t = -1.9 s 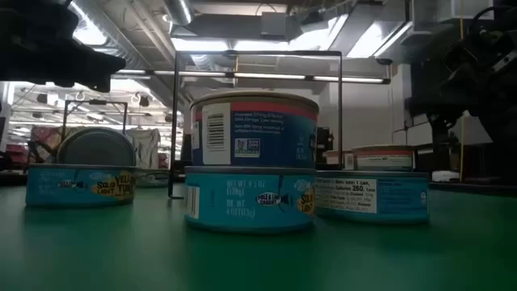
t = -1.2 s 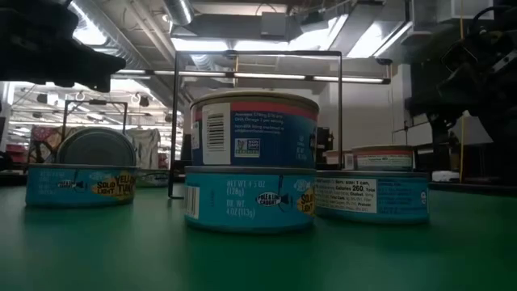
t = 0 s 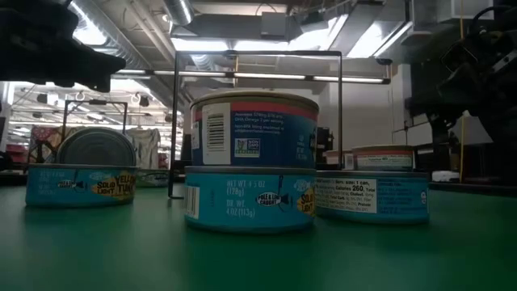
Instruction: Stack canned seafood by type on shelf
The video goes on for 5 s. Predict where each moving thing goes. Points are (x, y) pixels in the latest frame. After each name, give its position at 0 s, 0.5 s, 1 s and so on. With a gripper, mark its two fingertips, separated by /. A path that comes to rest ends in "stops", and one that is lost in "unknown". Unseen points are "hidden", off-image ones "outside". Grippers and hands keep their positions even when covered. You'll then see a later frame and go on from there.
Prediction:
green and pink labelled can: (96, 162) (96, 162) (96, 162) (96, 162) (96, 162) (96, 162) (96, 162) (96, 162) (96, 162) (117, 134) (169, 101)
robot's left gripper: (122, 63)/(122, 63) (123, 44)/(123, 44) (136, 50)/(129, 38) (141, 22)/outside (168, 30)/(162, 8) (111, 86)/(107, 66) (96, 119)/(87, 107) (92, 137)/(84, 130) (91, 148)/(85, 146) (106, 128)/(101, 127) (173, 77)/(170, 84)

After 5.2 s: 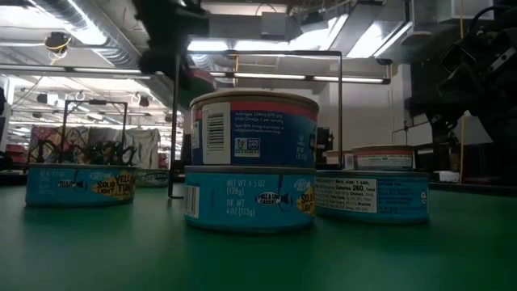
robot's left gripper: (192, 82)/(189, 90) (226, 107)/(223, 113) (240, 145)/(234, 153) (239, 150)/(230, 161) (233, 142)/(224, 156) (210, 120)/(203, 132) (167, 89)/(168, 88) (89, 59)/(89, 25) outside outside outside

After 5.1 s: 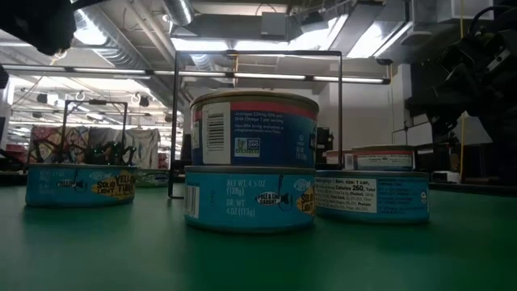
can with gold lid: hidden (3, 120) (84, 104) (184, 85) (238, 87) hidden hidden hidden hidden hidden hidden
robot's left gripper: outside outside (110, 52)/(103, 47) (207, 58)/(207, 63) (250, 103)/(250, 109) (250, 135)/(248, 142) (249, 136)/(247, 144) (251, 136)/(246, 147) (244, 138)/(236, 148) (254, 115)/(249, 125) (265, 91)/(264, 97)
robot's right gripper: (413, 98)/(412, 100) (413, 98)/(412, 99) (413, 98)/(412, 99) (413, 98)/(412, 99) (413, 98)/(412, 100) (413, 98)/(412, 100) (413, 98)/(412, 100) (413, 98)/(412, 99) (413, 98)/(412, 100) (411, 94)/(408, 98) (400, 83)/(397, 90)

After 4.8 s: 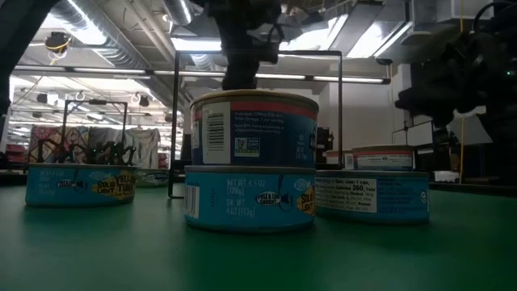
blue and pink labelled can: (345, 160) (345, 160) (345, 160) (345, 160) (345, 160) (345, 160) (345, 160) (343, 160) (338, 159) (333, 154) (318, 145)
robot's left gripper: (256, 96)/(254, 105) (269, 89)/(267, 95) stops
robot's right gripper: (403, 88)/(399, 97) (395, 81)/(394, 85) (375, 96)/(376, 93) (354, 129)/(354, 123) (355, 150)/(352, 143) (357, 156)/(354, 148) (356, 151)/(355, 150) (354, 150)/(354, 150) (347, 143)/(347, 143) (342, 139)/(342, 139) (332, 131)/(332, 131)

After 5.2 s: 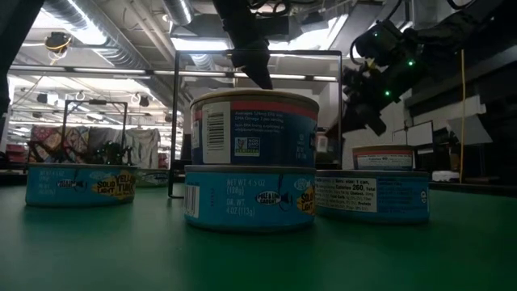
robot's left gripper: (271, 88)/(271, 93) (272, 88)/(271, 93) (272, 88)/(271, 93) (272, 88)/(271, 93) (272, 88)/(271, 93) (272, 88)/(271, 93) (275, 84)/(275, 89) (282, 78)/(280, 83) (287, 71)/(285, 76) (290, 68)/(287, 72) (293, 65)/(292, 69)
robot's right gripper: (328, 127)/(328, 127) (315, 121)/(315, 121) (299, 128)/(299, 128) (299, 129)/(299, 129) (299, 130)/(298, 125) (311, 110)/(312, 107) (326, 134)/(326, 133) (323, 146)/(323, 145) (311, 146)/(311, 146) (311, 136)/(311, 135) (329, 107)/(329, 107)

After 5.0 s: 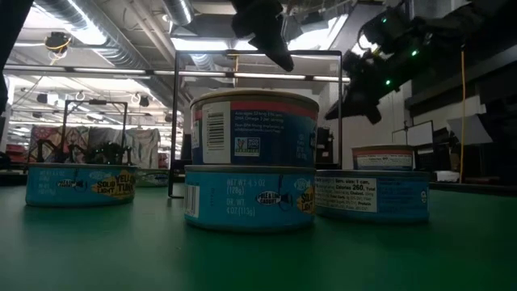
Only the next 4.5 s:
robot's right gripper: (328, 110)/(328, 109) (342, 93)/(342, 93) (344, 103)/(348, 98) (340, 96)/(340, 89) (363, 88)/(353, 79) (404, 97)/(382, 85) (430, 109)/(400, 99) (437, 131)/(405, 120) (427, 147)/(399, 133) (419, 157)/(399, 145)

